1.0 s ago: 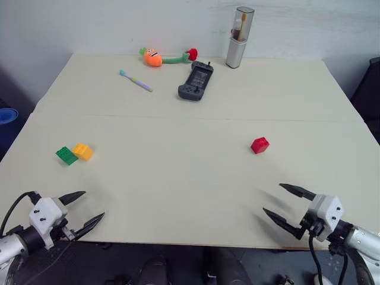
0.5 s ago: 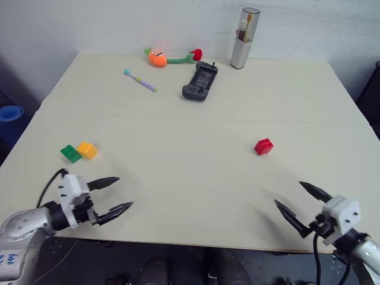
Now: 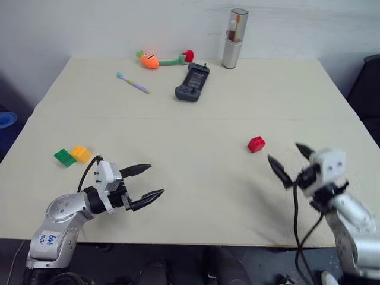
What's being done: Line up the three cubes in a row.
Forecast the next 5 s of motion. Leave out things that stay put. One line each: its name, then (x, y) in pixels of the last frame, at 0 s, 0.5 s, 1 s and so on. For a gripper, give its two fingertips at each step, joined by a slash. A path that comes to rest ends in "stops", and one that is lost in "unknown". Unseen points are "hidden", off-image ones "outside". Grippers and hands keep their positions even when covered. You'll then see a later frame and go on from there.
red toy brick: (256, 144) (260, 145) (242, 154) (231, 173) (228, 178) (226, 180) stops
green toy brick: (65, 158) (68, 156) (68, 156) (69, 155) (71, 154) (70, 154) (68, 154) stops
left gripper: (151, 166)/(165, 189) (154, 164)/(168, 188) (153, 165)/(167, 188) (98, 183)/(119, 198) (31, 205)/(59, 209) (23, 189)/(52, 188) (53, 149)/(78, 150) (58, 135)/(79, 146) (64, 140)/(83, 151) (68, 147)/(84, 158) (69, 148)/(80, 156)
right gripper: (296, 143)/(268, 155) (267, 141)/(254, 145) (242, 146)/(236, 159) (240, 159)/(234, 179) (248, 158)/(239, 184) (250, 159)/(242, 188) (250, 149)/(240, 179) (250, 148)/(240, 178) (253, 149)/(243, 179) (257, 150)/(246, 180) (261, 148)/(248, 178)

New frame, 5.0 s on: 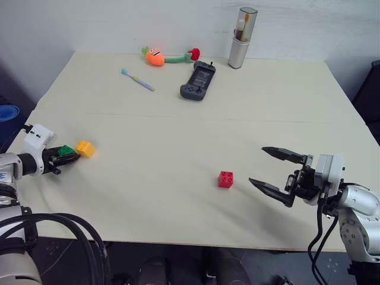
green toy brick: (66, 154) (104, 172) (189, 183) (201, 179) stops
yellow toy brick: (85, 149) (91, 146) (89, 147) (90, 147) (90, 147) (90, 147) (90, 147) (89, 147) (85, 149) (90, 148) (146, 168)
left gripper: (69, 148)/(80, 156) (112, 166)/(113, 180) (197, 178)/(195, 192) (206, 173)/(208, 188) (207, 172)/(208, 185) (193, 165)/(194, 187) (136, 169)/(143, 188) (38, 193)/(62, 198) (62, 145)/(85, 150) (85, 143)/(97, 148) (148, 161)/(150, 174)
right gripper: (261, 148)/(248, 178) (263, 163)/(256, 195) (271, 174)/(263, 208) (272, 171)/(261, 202) (271, 172)/(259, 202) (270, 172)/(258, 202) (263, 168)/(252, 199) (253, 163)/(242, 194) (251, 159)/(239, 191) stops

